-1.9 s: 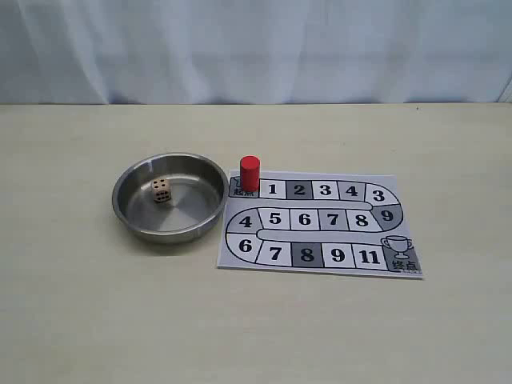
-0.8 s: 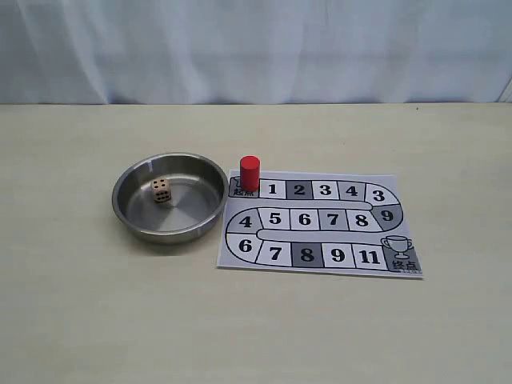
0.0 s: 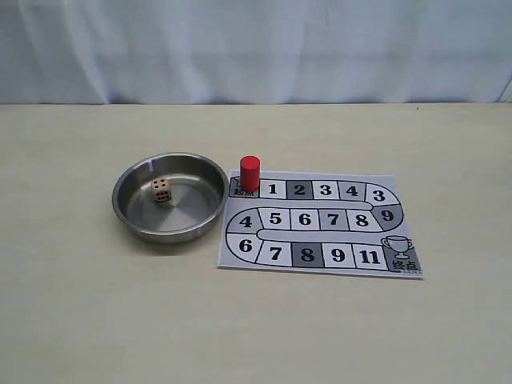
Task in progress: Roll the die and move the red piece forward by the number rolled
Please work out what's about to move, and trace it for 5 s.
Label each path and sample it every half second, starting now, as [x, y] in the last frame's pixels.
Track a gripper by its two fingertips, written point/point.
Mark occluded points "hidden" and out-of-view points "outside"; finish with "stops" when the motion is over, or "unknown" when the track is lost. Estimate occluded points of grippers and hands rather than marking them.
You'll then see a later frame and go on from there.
wooden die: [161, 190] [161, 190] [161, 190] [161, 190] [161, 190] [161, 190] hidden hidden hidden hidden [271, 153]
robot's right gripper: outside outside [423, 45]/[457, 43] [286, 83]/[314, 75] [173, 119]/[208, 104] [148, 152]/[181, 137] [151, 178]/[181, 163] [144, 192]/[174, 175] [146, 190]/[167, 178] [141, 163]/[164, 152] [257, 150]/[278, 137]

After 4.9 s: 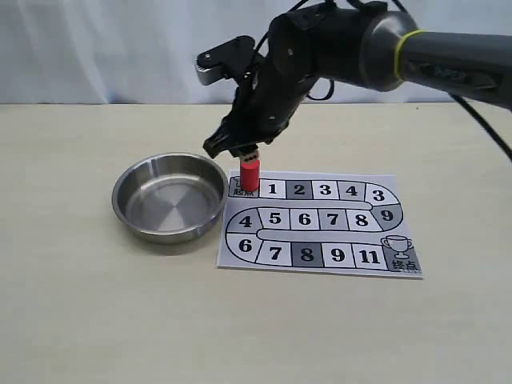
wooden die: [249, 152] [359, 159] [470, 166] [430, 181] [395, 272] [379, 316] [378, 322] stops
robot's right gripper: [233, 150]/[254, 137] [384, 166]/[406, 156] [454, 162]/[478, 150] [416, 177]/[438, 168] [378, 195]/[418, 177] [377, 182]/[417, 169] [399, 189]/[418, 183] [416, 212]/[418, 211] [399, 241]/[401, 239] [406, 281]/[408, 278] [409, 321]/[410, 318]

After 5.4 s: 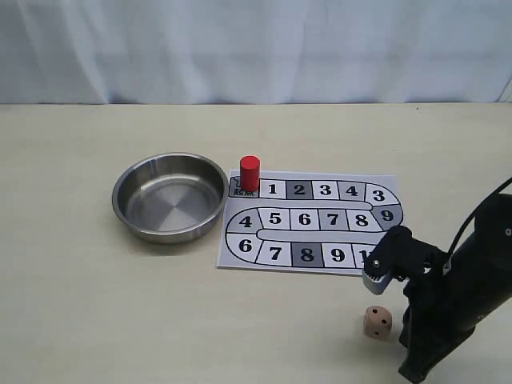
robot's right gripper: [408, 344]/[409, 341] [408, 351]/[410, 348] [409, 353]/[411, 350] [412, 352]/[414, 349] [388, 270]/[390, 268] [328, 194]/[349, 184] [293, 162]/[313, 156] [244, 144]/[275, 137] [232, 150]/[263, 142] [231, 159]/[262, 152] [236, 169]/[259, 164]

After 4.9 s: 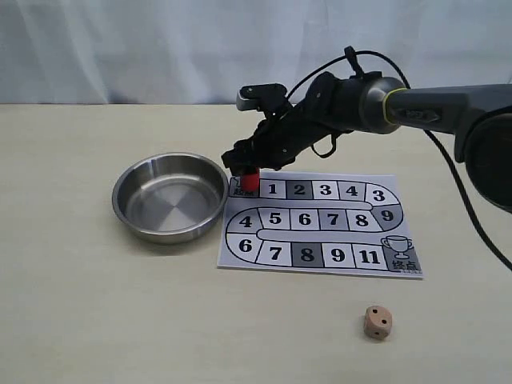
red cylinder game piece: [250, 174] [250, 174] [254, 154] [268, 163] [273, 171] [285, 168] [302, 161] [299, 174] stops
robot's right gripper: [233, 170]/[261, 163] [237, 169]/[257, 164] [241, 148]/[261, 141] [257, 155]/[276, 145] [262, 176]/[281, 167] [263, 149]/[283, 141] [293, 153]/[313, 146] [286, 173]/[306, 169] [286, 171]/[306, 165] [283, 172]/[310, 164] [290, 137]/[309, 131]

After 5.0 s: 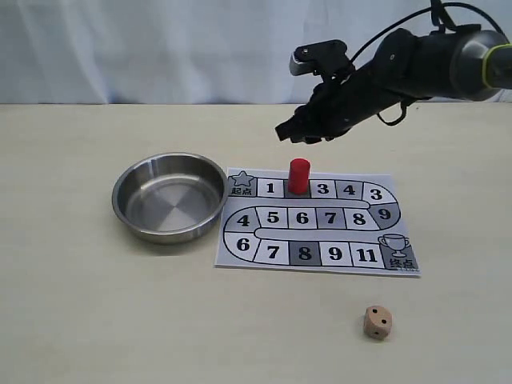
robot's right gripper: [290, 137]/[309, 131] [348, 139]/[351, 138] [420, 150]/[422, 150] [444, 146]/[447, 145] outside outside outside outside outside outside outside

